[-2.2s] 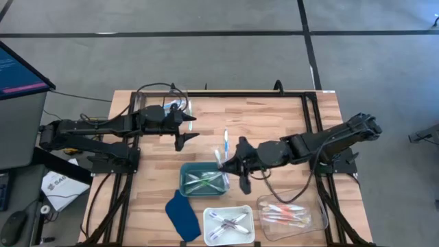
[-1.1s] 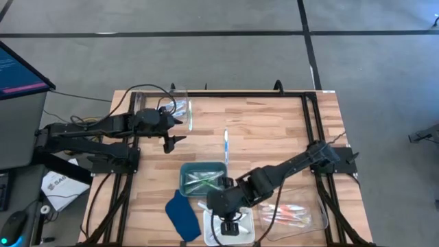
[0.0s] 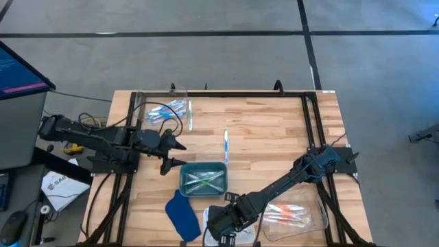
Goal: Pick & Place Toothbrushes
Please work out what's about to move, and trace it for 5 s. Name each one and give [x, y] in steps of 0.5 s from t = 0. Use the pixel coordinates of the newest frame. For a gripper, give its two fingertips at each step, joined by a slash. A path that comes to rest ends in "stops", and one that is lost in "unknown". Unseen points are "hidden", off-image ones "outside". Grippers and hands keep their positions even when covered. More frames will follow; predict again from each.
robot's left gripper: [186, 149]/[187, 162] [186, 152]/[186, 165] [186, 152]/[186, 165] [186, 152]/[186, 165] [186, 152]/[186, 165] [186, 152]/[186, 165] [186, 151]/[186, 164] [187, 151]/[186, 164] [190, 146]/[189, 161] [192, 137]/[193, 151] [198, 125]/[200, 139]
robot's right gripper: [223, 222]/[224, 221] [224, 220]/[224, 219] [225, 222]/[225, 221] [226, 222]/[226, 221] [227, 221]/[227, 219] [222, 226]/[223, 216] [221, 220]/[222, 205] [215, 201]/[215, 185] [214, 175]/[213, 159] [216, 155]/[216, 139] [222, 125]/[226, 111]

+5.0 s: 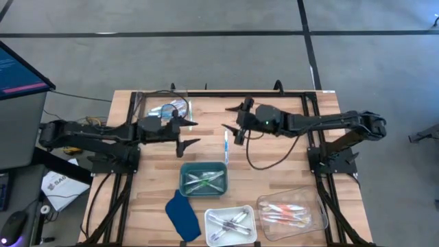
robot's left gripper: [198, 125]/[200, 139] [194, 118]/[201, 129] [194, 127]/[198, 130] [198, 131]/[201, 133] [190, 126]/[193, 129] [192, 127]/[193, 128] [189, 126]/[190, 126] [180, 132]/[182, 132] [199, 131]/[199, 133] [205, 113]/[205, 115] [193, 122]/[193, 123]
robot's right gripper: [222, 125]/[226, 111] [221, 106]/[227, 92] [228, 96]/[235, 85] [227, 98]/[234, 87] [228, 96]/[235, 86] [232, 97]/[239, 88] [232, 100]/[239, 91] [232, 102]/[239, 92] [232, 102]/[239, 92] [233, 103]/[240, 93] [234, 104]/[241, 95]

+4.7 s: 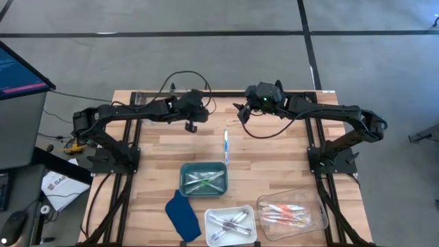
green and white toothbrush: hidden hidden hidden [190, 115] [191, 116] [191, 117] [192, 121] [194, 124] stops
robot's left gripper: [205, 108]/[205, 111] [191, 121]/[190, 122] [192, 125]/[188, 128] [196, 125]/[187, 130] [191, 129]/[184, 132] [192, 130]/[186, 133] [194, 133]/[189, 135] [197, 139]/[193, 141] [199, 138]/[194, 140] [200, 129]/[193, 133] [199, 123]/[192, 128]

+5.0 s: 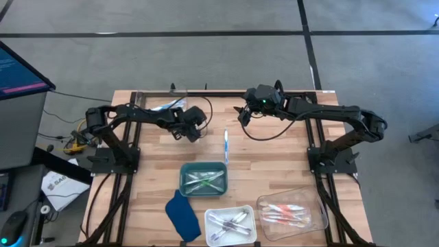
robot's left gripper: [199, 123]/[192, 128] [200, 125]/[193, 129] [205, 123]/[201, 126] [201, 126]/[201, 126] [198, 119]/[198, 119] [198, 123]/[198, 123] [195, 126]/[195, 126] [197, 128]/[197, 128] [194, 124]/[194, 124] [191, 132]/[191, 132] [193, 137]/[193, 137]

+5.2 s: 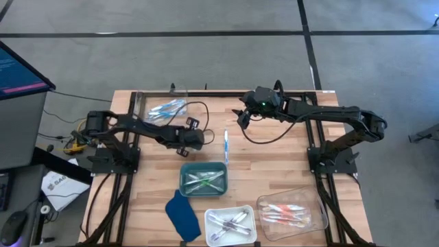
robot's left gripper: [194, 134]/[194, 134] [195, 123]/[194, 129] [189, 135]/[187, 140] [198, 117]/[196, 122] [204, 122]/[202, 126] [199, 131]/[197, 135] [195, 131]/[193, 135] [200, 132]/[197, 135] [204, 131]/[200, 134] [201, 129]/[198, 132] [196, 134]/[188, 138]

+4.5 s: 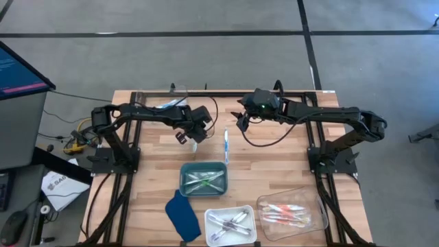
robot's left gripper: [201, 129]/[198, 132] [196, 134]/[188, 138] [195, 134]/[189, 137] [194, 136]/[190, 138] [192, 139]/[190, 141] [191, 141]/[191, 141] [194, 144]/[194, 145] [200, 141]/[200, 141] [201, 139]/[201, 139] [201, 133]/[201, 134] [193, 131]/[193, 131]

